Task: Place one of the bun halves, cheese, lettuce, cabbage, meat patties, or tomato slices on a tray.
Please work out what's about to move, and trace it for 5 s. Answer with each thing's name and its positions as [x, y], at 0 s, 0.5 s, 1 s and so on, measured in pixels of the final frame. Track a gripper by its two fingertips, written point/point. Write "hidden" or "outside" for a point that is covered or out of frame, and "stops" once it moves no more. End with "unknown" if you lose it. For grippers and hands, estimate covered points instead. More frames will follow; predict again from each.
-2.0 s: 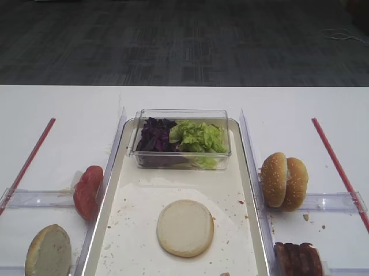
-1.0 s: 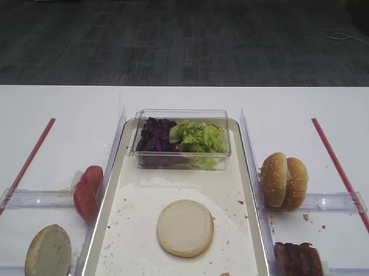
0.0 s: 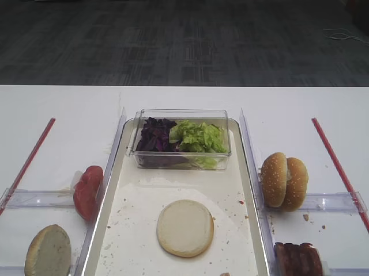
green lettuce leaf: [193, 134] [193, 134] [193, 134] [193, 134] [193, 134] [193, 134] [193, 134] [193, 134] [193, 136] [193, 137] [194, 120]
robot's right gripper: outside outside outside [333, 134]/[367, 131] [316, 113]/[348, 111] [285, 112]/[315, 112] [200, 120]/[228, 115] [186, 132]/[212, 125] [185, 144]/[209, 137] [195, 144]/[199, 143] [194, 115]/[198, 114]

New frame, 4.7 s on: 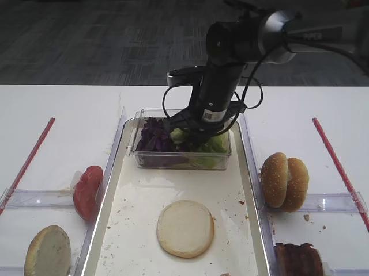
green lettuce leaf: [193, 137] [196, 107] [207, 99] [216, 124] [218, 159] [199, 196] [188, 219] [185, 228] stops
robot's right gripper: [196, 143]/[200, 142] [194, 95]/[198, 94] [205, 94]/[209, 92] [243, 140]/[248, 139] [220, 161]/[225, 159] [187, 202]/[192, 198] [189, 219]/[194, 215] [173, 231]/[206, 206] [171, 208]/[207, 182] [176, 187]/[214, 160] [227, 151]/[265, 136]

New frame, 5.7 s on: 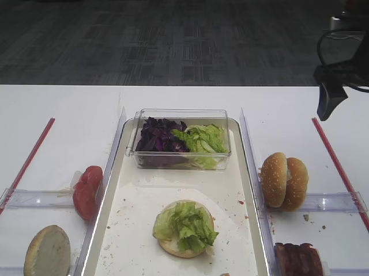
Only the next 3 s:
robot's right gripper: [329, 116]/outside [332, 117]/outside [342, 132]/outside outside outside outside outside

